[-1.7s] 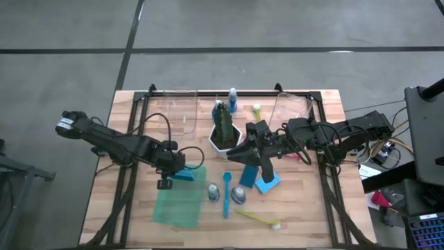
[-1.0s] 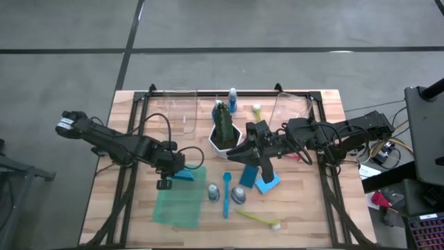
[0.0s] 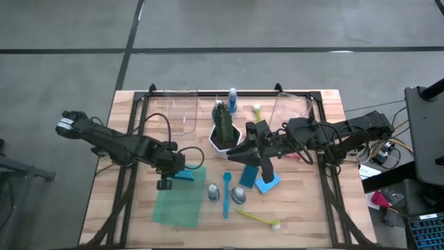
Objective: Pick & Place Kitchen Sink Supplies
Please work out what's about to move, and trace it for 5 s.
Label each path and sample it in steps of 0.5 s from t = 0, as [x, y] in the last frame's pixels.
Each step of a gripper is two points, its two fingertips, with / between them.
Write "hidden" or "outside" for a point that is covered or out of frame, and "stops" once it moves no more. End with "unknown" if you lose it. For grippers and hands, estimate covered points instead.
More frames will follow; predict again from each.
robot's left gripper: [176, 171]/[176, 173] [175, 170]/[175, 172] [176, 170]/[176, 172] [176, 170]/[176, 172] [176, 169]/[176, 174] [177, 168]/[176, 175] [176, 169]/[176, 175] [177, 166]/[177, 173] [182, 162]/[182, 169] [189, 159]/[188, 166] [195, 156]/[193, 164]
robot's right gripper: [227, 158]/[226, 154] [227, 157]/[227, 154] [227, 158]/[226, 154] [227, 158]/[227, 154] [227, 158]/[227, 154] [227, 158]/[226, 154] [227, 158]/[227, 154] [227, 158]/[226, 154] [228, 158]/[227, 154] [235, 173]/[235, 171] [257, 187]/[258, 184]

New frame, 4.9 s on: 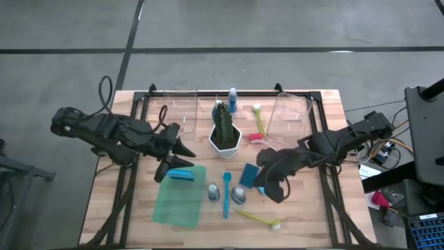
blue sponge: [267, 183] [267, 183] [267, 183] [267, 183] [267, 182] [264, 181] [267, 177] [266, 173] [257, 163] [256, 153] [240, 165]
robot's left gripper: [195, 156]/[193, 164] [196, 155]/[195, 163] [197, 154]/[196, 161] [198, 153]/[196, 159] [198, 149]/[198, 155] [199, 147]/[199, 152] [199, 147]/[199, 152] [199, 146]/[199, 152] [203, 142]/[202, 150] [214, 143]/[212, 152] [224, 152]/[220, 160]
robot's right gripper: [254, 186]/[254, 184] [267, 190]/[267, 184] [275, 187]/[273, 180] [273, 188]/[271, 182] [274, 188]/[272, 182] [269, 186]/[268, 184] [272, 182]/[272, 182] [271, 179]/[271, 179] [264, 173]/[264, 173] [261, 163]/[261, 163] [245, 174]/[245, 174]

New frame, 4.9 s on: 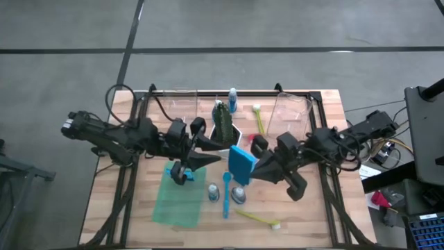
blue sponge: [241, 165] [237, 164] [232, 164] [229, 163] [219, 157] [205, 155] [189, 160] [181, 172] [179, 184] [177, 198] [176, 206]
robot's left gripper: [223, 149]/[220, 158] [226, 158]/[221, 166] [226, 158]/[222, 166] [225, 161]/[224, 163] [216, 156]/[215, 157] [200, 152]/[199, 154] [186, 159]/[186, 160] [179, 169]/[179, 171] [177, 184]/[177, 185] [175, 196]/[175, 197] [180, 198]/[180, 200]
robot's right gripper: [247, 174]/[247, 174] [241, 173]/[241, 172] [236, 172]/[236, 172] [235, 170]/[235, 170] [237, 171]/[233, 165] [240, 173]/[234, 164] [239, 173]/[234, 165] [239, 171]/[235, 164] [240, 167]/[236, 160] [245, 161]/[241, 154] [248, 160]/[244, 152]

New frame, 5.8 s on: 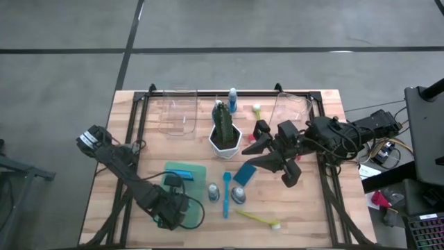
robot's left gripper: [178, 203]/[177, 204] [178, 206]/[178, 207] [177, 205]/[177, 207] [178, 207]/[178, 208] [178, 206]/[178, 210] [180, 208]/[180, 214] [178, 206]/[178, 212] [178, 201]/[179, 207] [192, 180]/[193, 185] [190, 147]/[190, 152] [183, 138]/[183, 144]
robot's right gripper: [247, 161]/[242, 154] [248, 159]/[244, 152] [248, 159]/[244, 151] [248, 159]/[244, 151] [248, 159]/[244, 152] [248, 159]/[244, 151] [248, 159]/[244, 152] [244, 165]/[241, 159] [245, 173]/[244, 168] [248, 174]/[248, 170] [259, 178]/[260, 175]

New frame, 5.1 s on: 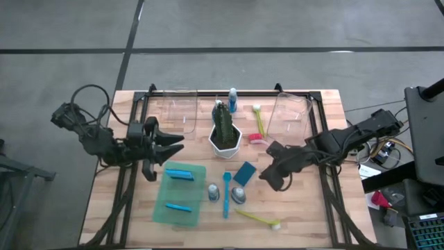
blue sponge: [245, 174] [245, 174] [245, 174] [245, 174] [244, 174] [243, 174] [243, 172] [243, 172] [242, 170] [243, 162] [241, 159]
robot's right gripper: [259, 178]/[261, 175] [256, 178]/[259, 178] [257, 167]/[259, 169] [250, 174]/[252, 175] [250, 177]/[252, 178] [250, 176]/[252, 177] [248, 172]/[250, 174] [249, 172]/[250, 173] [249, 169]/[249, 169] [251, 160]/[251, 160] [248, 156]/[248, 156]

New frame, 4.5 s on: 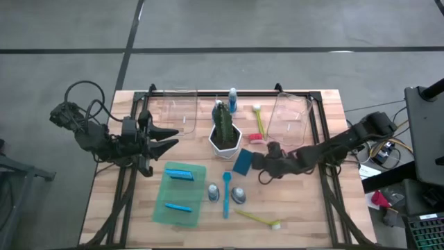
blue sponge: [243, 162] [241, 158] [230, 161] [212, 143] [204, 142] [197, 140] [194, 140] [194, 140] [194, 140] [193, 142] [188, 148]
robot's left gripper: [178, 132]/[178, 139] [178, 132]/[178, 139] [178, 137]/[177, 143] [181, 144]/[181, 151] [182, 139]/[182, 146] [185, 141]/[186, 147] [180, 136]/[180, 142] [183, 140]/[184, 147] [184, 138]/[186, 144] [186, 141]/[186, 143] [180, 146]/[180, 147]
robot's right gripper: [251, 161]/[251, 161] [248, 156]/[249, 156] [238, 156]/[238, 156] [220, 140]/[220, 140] [208, 135]/[208, 135] [204, 137]/[204, 137] [204, 137]/[204, 137] [204, 137]/[204, 137] [204, 137]/[204, 137] [203, 139]/[203, 139] [208, 146]/[210, 140]

